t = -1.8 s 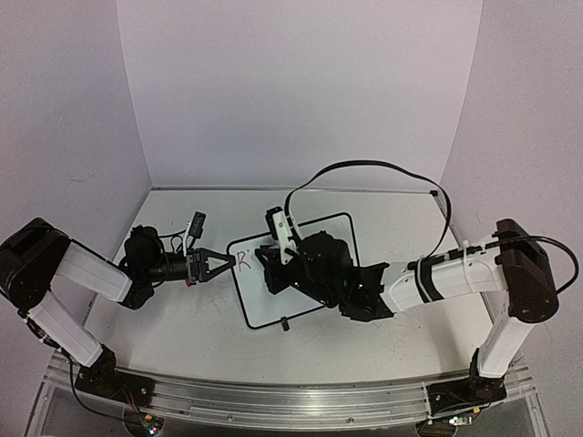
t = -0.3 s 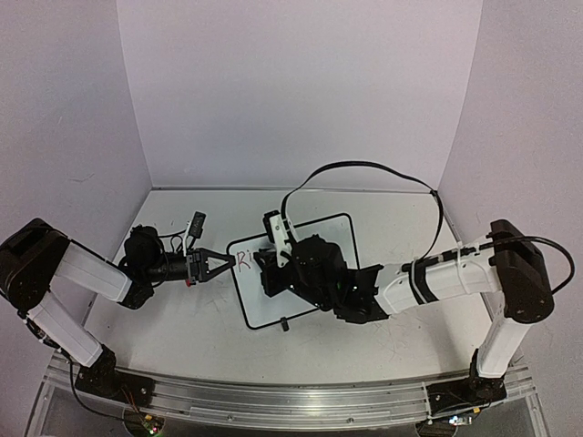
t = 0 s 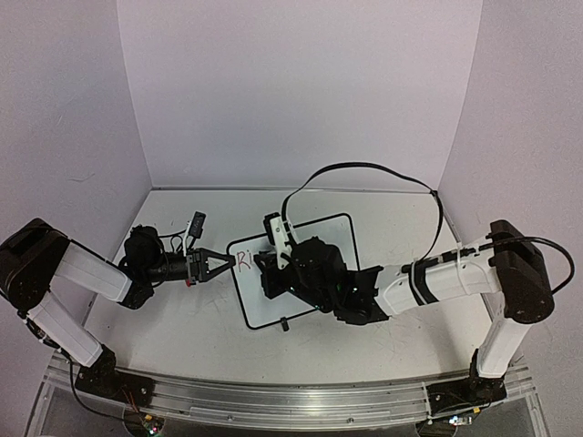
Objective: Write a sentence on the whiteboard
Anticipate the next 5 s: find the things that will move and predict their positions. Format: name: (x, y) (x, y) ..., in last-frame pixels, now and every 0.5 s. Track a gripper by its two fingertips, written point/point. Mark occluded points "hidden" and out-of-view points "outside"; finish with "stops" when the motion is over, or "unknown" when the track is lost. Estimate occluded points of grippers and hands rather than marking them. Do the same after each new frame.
white marker with red tip: (271, 257) (271, 259) (277, 254) (279, 245) (277, 244) (274, 245) (277, 252) (280, 256) (279, 258) (284, 257) (285, 248)
robot's right gripper: (257, 257)/(260, 255) (258, 259)/(261, 258) (263, 256)/(266, 255) (264, 245)/(267, 244) (263, 244)/(267, 243) (260, 245)/(264, 244) (263, 252)/(266, 251) (267, 256)/(270, 255) (261, 261)/(264, 260) (272, 255)/(275, 254) (270, 249)/(273, 248)

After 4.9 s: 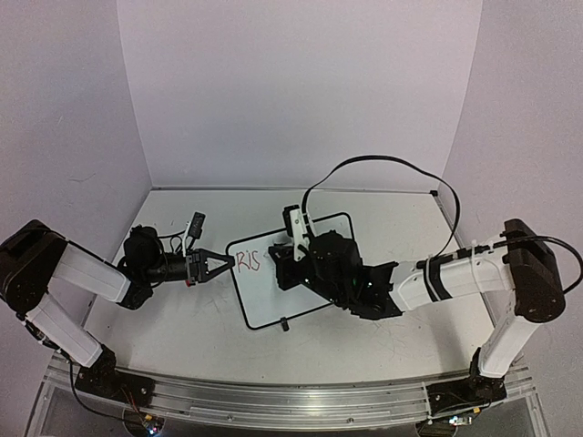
robot's right gripper: (271, 249)/(274, 248) (267, 250)/(270, 249) (273, 247)/(276, 246) (274, 246)/(277, 245) (270, 241)/(273, 240) (269, 245)/(272, 244) (270, 254)/(273, 253) (274, 257)/(277, 256) (285, 233)/(288, 232) (277, 253)/(280, 252) (279, 251)/(282, 250)

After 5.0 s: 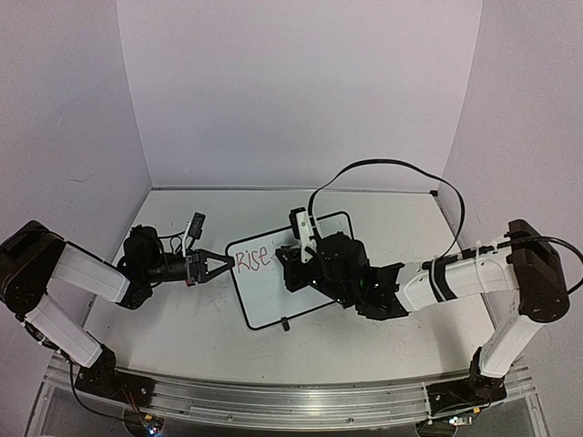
white marker with red tip: (293, 249) (293, 250) (317, 214) (326, 218) (336, 221) (345, 225) (332, 227) (324, 229) (314, 233) (307, 234) (305, 234)
robot's left gripper: (233, 262)/(233, 263) (233, 262)/(233, 263) (233, 262)/(234, 263) (226, 260)/(229, 262) (218, 261)/(225, 261) (225, 269)/(232, 267) (226, 267)/(233, 266) (230, 268)/(237, 268) (234, 268)/(239, 268) (239, 266)/(241, 266) (243, 266)/(243, 267)
robot's right gripper: (279, 251)/(282, 250) (280, 252)/(283, 251) (306, 208)/(309, 208) (313, 227)/(316, 226) (327, 225)/(330, 224) (329, 225)/(332, 224) (315, 231)/(318, 229) (313, 229)/(316, 228) (299, 239)/(301, 237) (292, 239)/(294, 237) (290, 236)/(292, 234)

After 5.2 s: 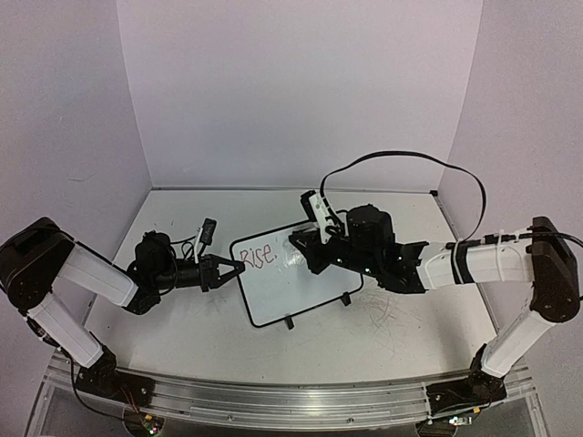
white marker with red tip: (305, 234) (305, 234) (305, 234) (302, 234) (301, 239) (311, 240) stops

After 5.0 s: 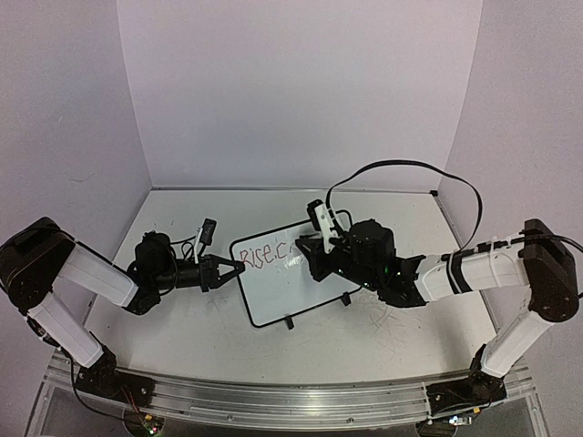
white marker with red tip: (312, 239) (311, 236) (311, 236) (313, 240) (315, 241) (316, 239) (314, 234) (317, 231) (322, 229) stops
robot's right gripper: (298, 241)/(300, 239) (298, 235)/(301, 234) (297, 237)/(300, 235) (298, 244)/(301, 242) (301, 244)/(304, 242) (303, 238)/(306, 237) (300, 234)/(302, 232) (311, 233)/(313, 232) (313, 230)/(315, 229) (308, 229)/(311, 228) (307, 240)/(310, 239)

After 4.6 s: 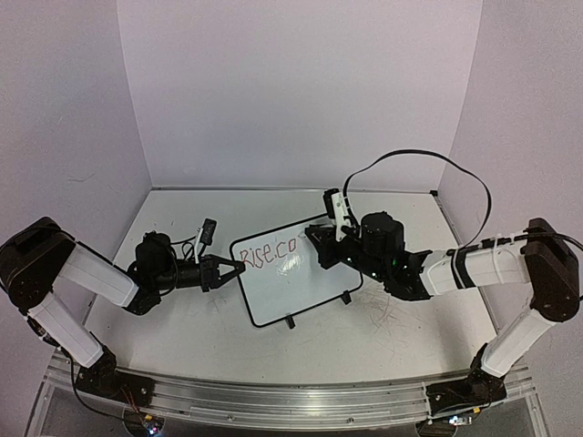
white marker with red tip: (322, 228) (324, 231) (326, 234) (326, 232) (327, 234) (336, 240) (328, 225) (330, 233) (330, 235) (332, 235) (335, 236)
robot's right gripper: (308, 230)/(310, 228) (308, 240)/(310, 239) (312, 236)/(314, 235) (312, 228)/(315, 227) (312, 236)/(315, 235) (321, 242)/(324, 241) (312, 226)/(314, 224) (314, 235)/(316, 233) (314, 236)/(317, 235) (315, 236)/(317, 235) (321, 235)/(324, 234)

